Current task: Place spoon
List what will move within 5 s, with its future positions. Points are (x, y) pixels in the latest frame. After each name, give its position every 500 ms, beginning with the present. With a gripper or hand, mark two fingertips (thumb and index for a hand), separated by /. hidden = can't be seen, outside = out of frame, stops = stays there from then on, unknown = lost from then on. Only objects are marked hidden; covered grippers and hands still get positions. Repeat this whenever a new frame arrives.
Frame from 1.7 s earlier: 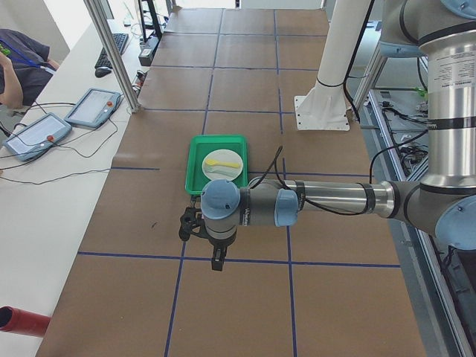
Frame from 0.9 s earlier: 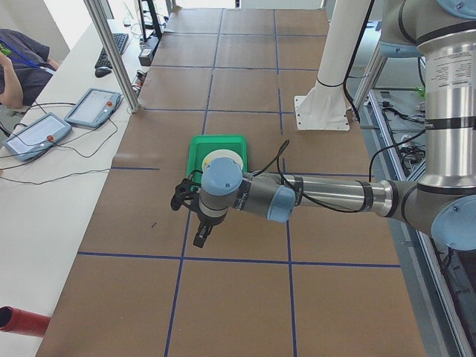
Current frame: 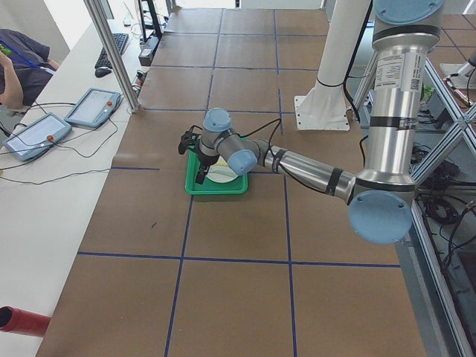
yellow spoon: (222, 164) (222, 164) (222, 164) (222, 164) (222, 164) (222, 164) (222, 164) (222, 164) (220, 162) (216, 159) (212, 156)
robot gripper: (199, 184)/(202, 178) (213, 172)/(215, 167) (219, 168)/(221, 162) (219, 168)/(220, 163) (220, 168)/(220, 164) (221, 167)/(221, 164) (222, 167)/(222, 164) (222, 167)/(223, 164) (220, 165)/(221, 162) (217, 162)/(217, 159) (214, 159)/(214, 157)

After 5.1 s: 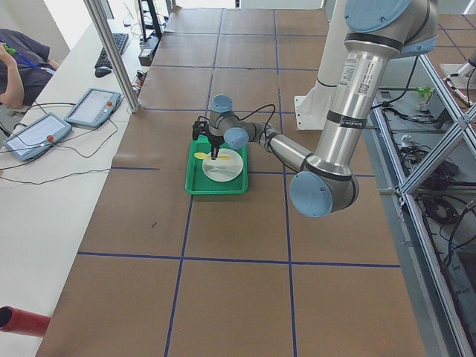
yellow spoon: (212, 156) (214, 148) (215, 142) (216, 143) (218, 145) (218, 145) hidden hidden (218, 145) stops
robot gripper: (213, 159)/(213, 156) (215, 151)/(215, 148) (216, 144)/(216, 141) (214, 142)/(214, 138) (211, 140)/(212, 136) (197, 152)/(199, 147) (184, 202)/(188, 195) (198, 249)/(202, 240) (214, 270)/(217, 260) stops
person's hand: (4, 47)/(1, 43) (6, 47)/(3, 43) (8, 47)/(4, 43) (8, 47)/(4, 43) (8, 46)/(4, 42) (9, 47)/(5, 43) (9, 47)/(6, 44) (10, 47)/(6, 44) (11, 47)/(8, 44) (13, 47)/(10, 45) (16, 47)/(12, 45)

